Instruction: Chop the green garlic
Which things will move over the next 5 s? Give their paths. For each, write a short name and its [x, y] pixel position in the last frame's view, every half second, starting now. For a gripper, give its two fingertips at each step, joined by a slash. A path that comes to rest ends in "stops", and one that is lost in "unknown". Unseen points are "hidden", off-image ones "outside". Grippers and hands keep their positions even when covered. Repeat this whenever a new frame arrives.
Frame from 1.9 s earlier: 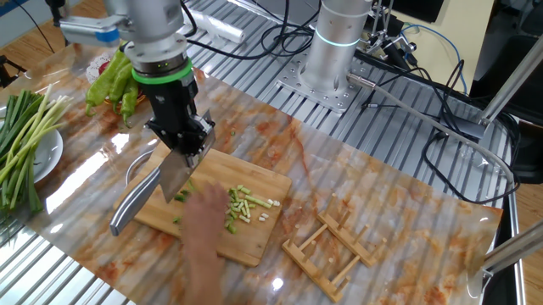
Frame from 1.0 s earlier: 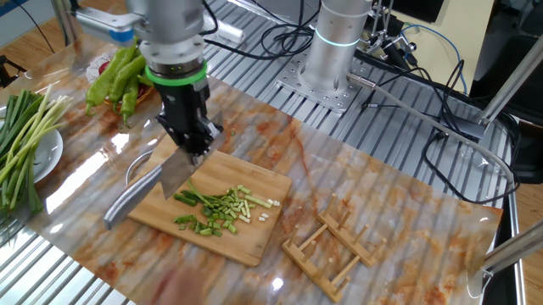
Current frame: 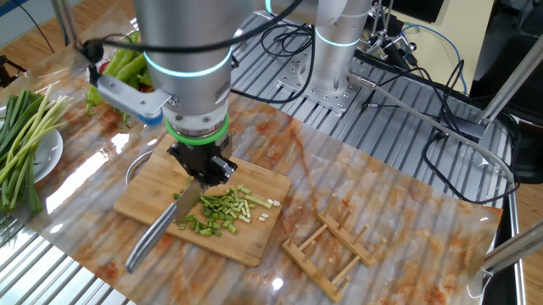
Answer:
steel cleaver: [182, 205] [180, 212] [180, 216] [184, 211] [188, 208] stops
gripper: [205, 187]/[205, 187] [202, 192]/[201, 192] [199, 198]/[199, 198] [204, 196]/[204, 196] [206, 193]/[206, 193] [207, 190]/[206, 190] [207, 197]/[207, 197] [208, 197]/[207, 197] [207, 192]/[207, 192] [208, 196]/[208, 196] [208, 198]/[208, 198]

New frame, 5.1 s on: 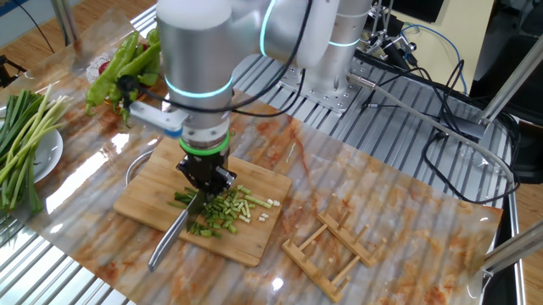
steel cleaver: [190, 208] [188, 200] [185, 197] [186, 202] [187, 204] [186, 204] [185, 203] stops
gripper: [208, 198]/[208, 198] [207, 190]/[207, 190] [203, 187]/[203, 187] [204, 191]/[204, 191] [206, 195]/[205, 194] [205, 196]/[205, 196] [205, 196]/[205, 195] [204, 191]/[204, 190] [200, 187]/[200, 187] [201, 194]/[201, 194] [202, 196]/[202, 196]

